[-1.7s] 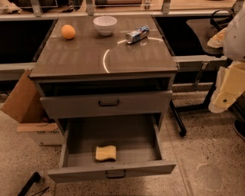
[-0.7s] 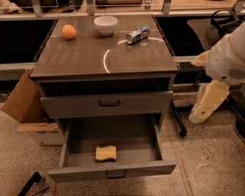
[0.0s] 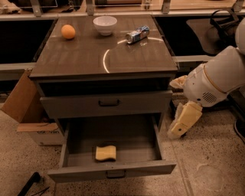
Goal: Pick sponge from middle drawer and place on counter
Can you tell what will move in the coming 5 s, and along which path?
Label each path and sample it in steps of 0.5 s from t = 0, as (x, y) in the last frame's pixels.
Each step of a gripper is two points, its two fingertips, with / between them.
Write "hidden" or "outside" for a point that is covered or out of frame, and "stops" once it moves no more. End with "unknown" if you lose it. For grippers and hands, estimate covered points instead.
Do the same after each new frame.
robot gripper: (172, 136)/(170, 84) (164, 144)/(164, 92) (155, 153)/(155, 103) (148, 159)/(149, 111) (144, 163)/(145, 117) (138, 168)/(141, 125) (134, 169)/(138, 130) (133, 167)/(137, 129) (126, 161)/(130, 126) (121, 157)/(124, 124) (118, 157)/(122, 124)

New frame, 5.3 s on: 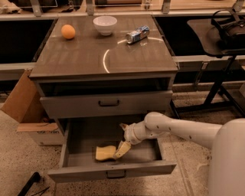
yellow sponge: (106, 153) (106, 153) (106, 153) (106, 153) (106, 153) (106, 152) (107, 150) (108, 151) (111, 148) (116, 143) (121, 138)
robot gripper: (116, 157)/(120, 125) (112, 158)/(117, 126) (107, 160)/(111, 128) (105, 162)/(110, 130) (104, 163)/(109, 132) (103, 160)/(107, 137) (103, 155)/(106, 142) (104, 154)/(106, 143) (107, 152)/(109, 140) (113, 148)/(114, 135) (118, 144)/(118, 130)

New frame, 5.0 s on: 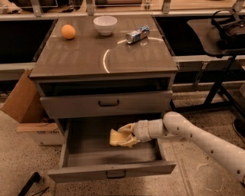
yellow sponge: (121, 138) (121, 137) (122, 132) (122, 122) (124, 114) (127, 104) (131, 89) (128, 75) (126, 61) (123, 48) (119, 43)
robot gripper: (118, 144)/(118, 130) (118, 142)/(118, 128) (119, 139)/(118, 123) (120, 129)/(118, 113) (122, 122)/(119, 104) (124, 112)/(121, 95) (127, 97)/(125, 78) (125, 82)/(123, 65) (122, 68)/(121, 51) (118, 53)/(118, 38) (114, 47)/(115, 33)

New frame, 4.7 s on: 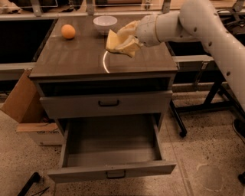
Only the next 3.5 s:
yellow sponge: (121, 44) (118, 42) (115, 42) (114, 42) (114, 43) (114, 50) (114, 52) (114, 52)
robot gripper: (116, 49)/(117, 34) (112, 46)/(114, 33) (110, 45)/(112, 33) (109, 44)/(111, 34) (110, 46)/(113, 34) (111, 55)/(119, 27) (118, 53)/(128, 16) (124, 49)/(134, 9)

